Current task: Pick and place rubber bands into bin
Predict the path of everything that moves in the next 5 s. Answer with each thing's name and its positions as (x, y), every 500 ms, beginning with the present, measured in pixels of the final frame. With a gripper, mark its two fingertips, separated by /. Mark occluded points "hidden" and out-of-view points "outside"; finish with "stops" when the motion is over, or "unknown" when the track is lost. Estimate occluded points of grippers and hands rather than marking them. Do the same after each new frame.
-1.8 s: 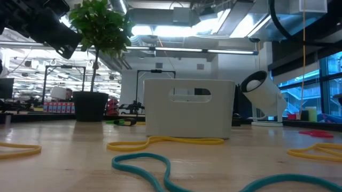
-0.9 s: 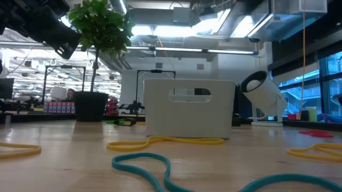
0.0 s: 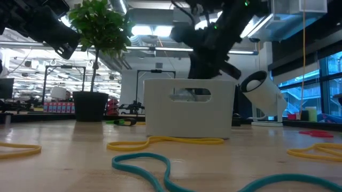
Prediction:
yellow rubber band: (15, 150) (15, 150) (15, 150) (15, 150) (15, 150) (15, 150) (15, 150) (20, 138) (79, 70) (158, 52) hidden
robot's left gripper: (79, 38)/(79, 38) (81, 40)/(81, 40) (84, 35)/(83, 35) (71, 43)/(71, 43) (54, 69)/(50, 67) outside outside outside (82, 56)/(82, 56) (176, 28)/(176, 28) (181, 94)/(181, 94)
robot's right gripper: (186, 89)/(186, 89) (182, 89)/(189, 93) (210, 36)/(213, 39) (274, 56)/(275, 58) (319, 83)/(319, 84) (335, 76)/(335, 77) (337, 76)/(336, 76) (335, 75)/(335, 76) (329, 74)/(329, 75) (328, 71)/(328, 72) (328, 69)/(327, 70)

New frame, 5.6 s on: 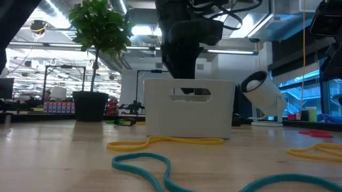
black rubber band: (233, 123) (233, 123) (233, 123) (233, 123) hidden hidden hidden hidden hidden (189, 100) hidden
robot's left gripper: (187, 94)/(190, 94) (160, 59)/(160, 57) (112, 72)/(112, 72) (92, 78)/(92, 78) (93, 75)/(93, 75) (93, 75)/(92, 75) (93, 75)/(93, 75) (96, 68)/(96, 68) (102, 55)/(102, 55) stops
robot's right gripper: (328, 74)/(327, 76) (325, 73)/(324, 75) (244, 56)/(247, 63) (206, 80)/(216, 83) (220, 117)/(226, 116) (226, 127)/(232, 126) (230, 125)/(230, 125) (214, 75)/(214, 76) (183, 83)/(183, 83) (182, 101)/(184, 103) (191, 79)/(194, 82)

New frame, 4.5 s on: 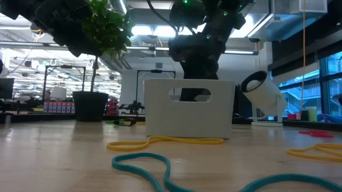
yellow rubber band: (141, 123) (141, 123) (141, 123) (141, 123) (141, 122) (141, 117) (141, 112) (156, 69) (174, 62) (188, 96) hidden
robot's left gripper: (102, 55)/(102, 55) (102, 56)/(102, 56) (116, 62)/(115, 62) (146, 82)/(148, 82) (149, 116)/(151, 116) (143, 129)/(145, 130) (140, 121)/(140, 121) (162, 64)/(162, 64) (189, 38)/(189, 38) (190, 93)/(190, 93) (186, 103)/(192, 101)
robot's right gripper: (182, 101)/(184, 103) (191, 79)/(194, 82) (238, 61)/(238, 62) (264, 76)/(264, 77) (260, 74)/(260, 74) (259, 73)/(259, 73) (257, 72)/(258, 73) (258, 73)/(258, 73) (258, 73)/(258, 74) (259, 73)/(259, 74) (260, 74)/(261, 75)

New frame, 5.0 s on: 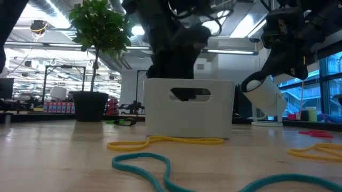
green rubber band: hidden hidden hidden hidden hidden (337, 126) (246, 38) hidden hidden hidden hidden
robot's left gripper: (186, 103)/(192, 101) (157, 55)/(159, 52) (117, 61)/(117, 61) (104, 64)/(104, 64) (105, 65)/(105, 65) (105, 64)/(105, 64) (111, 64)/(111, 64) (111, 63)/(111, 63) (111, 64)/(111, 64) (112, 68)/(112, 67) (120, 93)/(116, 92)
robot's right gripper: (260, 74)/(261, 75) (260, 74)/(260, 75) (306, 77)/(306, 77) outside outside outside (233, 39)/(233, 39) (185, 91)/(185, 91) (181, 97)/(190, 98) (189, 59)/(200, 61) (242, 55)/(249, 56)

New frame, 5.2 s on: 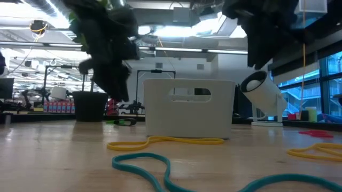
black rubber band: (126, 122) (133, 106) (141, 90) (149, 74) (177, 73) (185, 85) hidden hidden hidden hidden hidden
robot's left gripper: (127, 102)/(121, 104) (134, 124)/(127, 127) (130, 125)/(130, 125) (154, 85)/(154, 85) (184, 73)/(184, 73) (192, 100)/(194, 99) (187, 86)/(193, 80) (145, 56)/(146, 56) (100, 71)/(100, 71) (91, 64)/(91, 64) (88, 65)/(88, 65)
robot's right gripper: (248, 68)/(255, 70) (246, 77)/(250, 80) (265, 83)/(265, 83) (288, 96)/(288, 96) (285, 92)/(285, 92) (283, 89)/(283, 90) (282, 89)/(282, 90) (280, 87)/(280, 88) (214, 57)/(217, 62) (201, 101)/(208, 103) (203, 126)/(211, 127)

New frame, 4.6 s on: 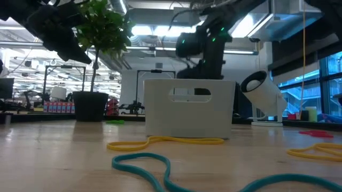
robot's left gripper: (90, 64)/(90, 63) (88, 64)/(88, 64) (88, 64)/(88, 64) (91, 60)/(91, 60) (92, 59)/(92, 59) (92, 59)/(92, 59) (99, 54)/(98, 54) (101, 47)/(101, 47) (75, 52)/(75, 52) outside outside
robot's right gripper: (201, 110)/(208, 111) (204, 129)/(211, 129) (204, 106)/(205, 106) (187, 66)/(187, 66) (196, 98)/(197, 98) (196, 84)/(205, 87) (204, 79)/(210, 82) (238, 60)/(239, 61) (310, 103)/(310, 103) stops

